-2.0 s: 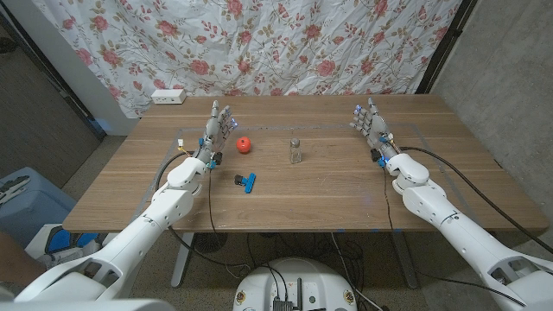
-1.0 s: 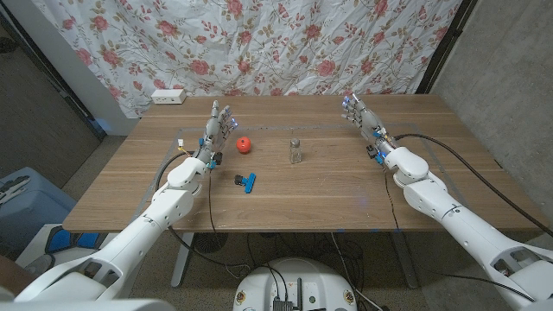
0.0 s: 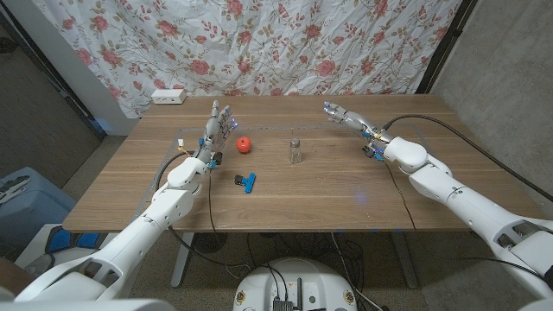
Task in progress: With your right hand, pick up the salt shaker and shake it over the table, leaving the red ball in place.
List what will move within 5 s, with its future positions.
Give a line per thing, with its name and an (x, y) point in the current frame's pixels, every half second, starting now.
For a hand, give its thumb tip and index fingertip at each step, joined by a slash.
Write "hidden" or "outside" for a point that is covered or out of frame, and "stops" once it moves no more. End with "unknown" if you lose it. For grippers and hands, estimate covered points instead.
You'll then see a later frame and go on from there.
right robot hand: (325, 110)/(326, 104) (321, 121)/(321, 106) (315, 130)/(314, 111) (310, 140)/(308, 117) (304, 147)/(301, 122) (300, 154)/(295, 128) (298, 158)/(292, 132) (297, 160)/(290, 134) (297, 160)/(289, 137) (297, 159)/(289, 139) (296, 159)/(289, 142)

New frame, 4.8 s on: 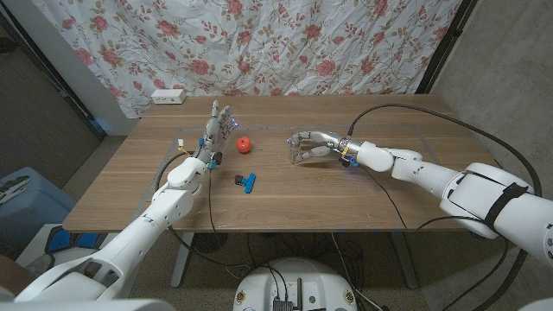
glass salt shaker: (296, 151) (296, 151) (296, 151) (296, 151) (295, 151) (295, 150) (295, 150) (295, 149) (296, 148) (296, 144) (297, 139)
right robot hand: (296, 159)/(289, 141) (296, 158)/(289, 143) (296, 157)/(290, 146) (296, 157)/(291, 147) (296, 156)/(291, 146) (296, 155)/(291, 146) (296, 155)/(292, 147) (297, 155)/(292, 146) (297, 154)/(293, 145) (297, 150)/(293, 142) (298, 145)/(294, 137)

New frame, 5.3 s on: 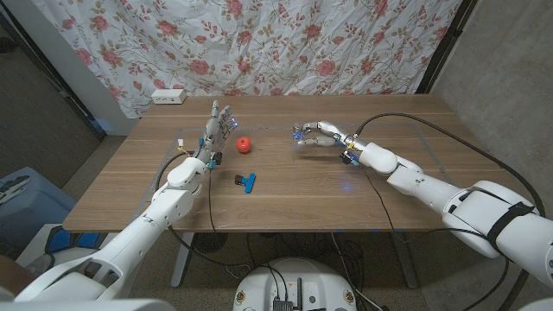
glass salt shaker: (298, 136) (299, 131) (300, 125) (302, 120) (302, 117) (301, 115) (301, 114) (301, 113) stops
right robot hand: (298, 143)/(295, 134) (299, 137)/(296, 129) (299, 131)/(297, 123) (301, 127)/(299, 117) (301, 124)/(299, 113) (300, 122)/(300, 111) (300, 122)/(302, 109) (301, 120)/(302, 107) (302, 118)/(301, 105) (302, 116)/(300, 103) (305, 114)/(300, 102)

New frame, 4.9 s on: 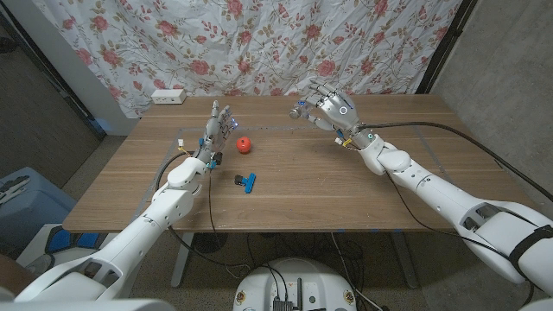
glass salt shaker: (300, 109) (302, 106) (303, 106) (305, 106) (307, 105) (309, 103) (308, 108) (306, 118) (301, 129) (300, 128) (301, 119)
right robot hand: (304, 115)/(300, 102) (308, 110)/(302, 100) (309, 108)/(302, 99) (311, 107)/(304, 98) (313, 106)/(305, 97) (314, 104)/(306, 96) (314, 108)/(306, 101) (312, 118)/(303, 111) (307, 130)/(300, 122) (306, 129)/(299, 121) (308, 120)/(300, 111)

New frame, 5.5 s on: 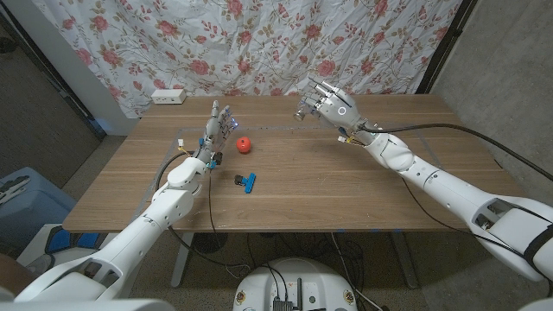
glass salt shaker: (302, 110) (306, 101) (307, 102) (302, 112) (299, 124) (296, 130) (295, 128) (295, 118) (296, 110) (297, 102) (298, 97)
right robot hand: (309, 111)/(302, 102) (312, 103)/(305, 93) (313, 104)/(306, 94) (308, 113)/(302, 105) (306, 125)/(297, 117) (303, 131)/(294, 123) (302, 130)/(294, 121) (301, 121)/(293, 111) (302, 114)/(296, 103) (303, 106)/(298, 94) (304, 104)/(300, 90)

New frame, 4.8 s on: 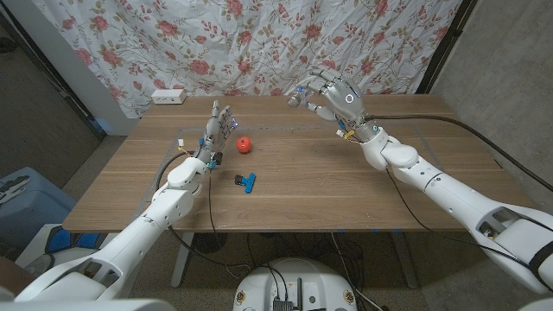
glass salt shaker: (297, 97) (298, 98) (299, 100) (299, 102) (299, 105) (300, 108) (300, 113) (299, 118) (298, 124) (296, 130) (295, 135)
right robot hand: (304, 102)/(299, 89) (303, 106)/(301, 92) (302, 110)/(303, 95) (301, 112)/(304, 99) (300, 114)/(304, 103) (299, 115)/(303, 106) (298, 120)/(303, 112) (298, 125)/(302, 119) (297, 131)/(301, 125) (296, 136)/(299, 130) (295, 142)/(298, 135)

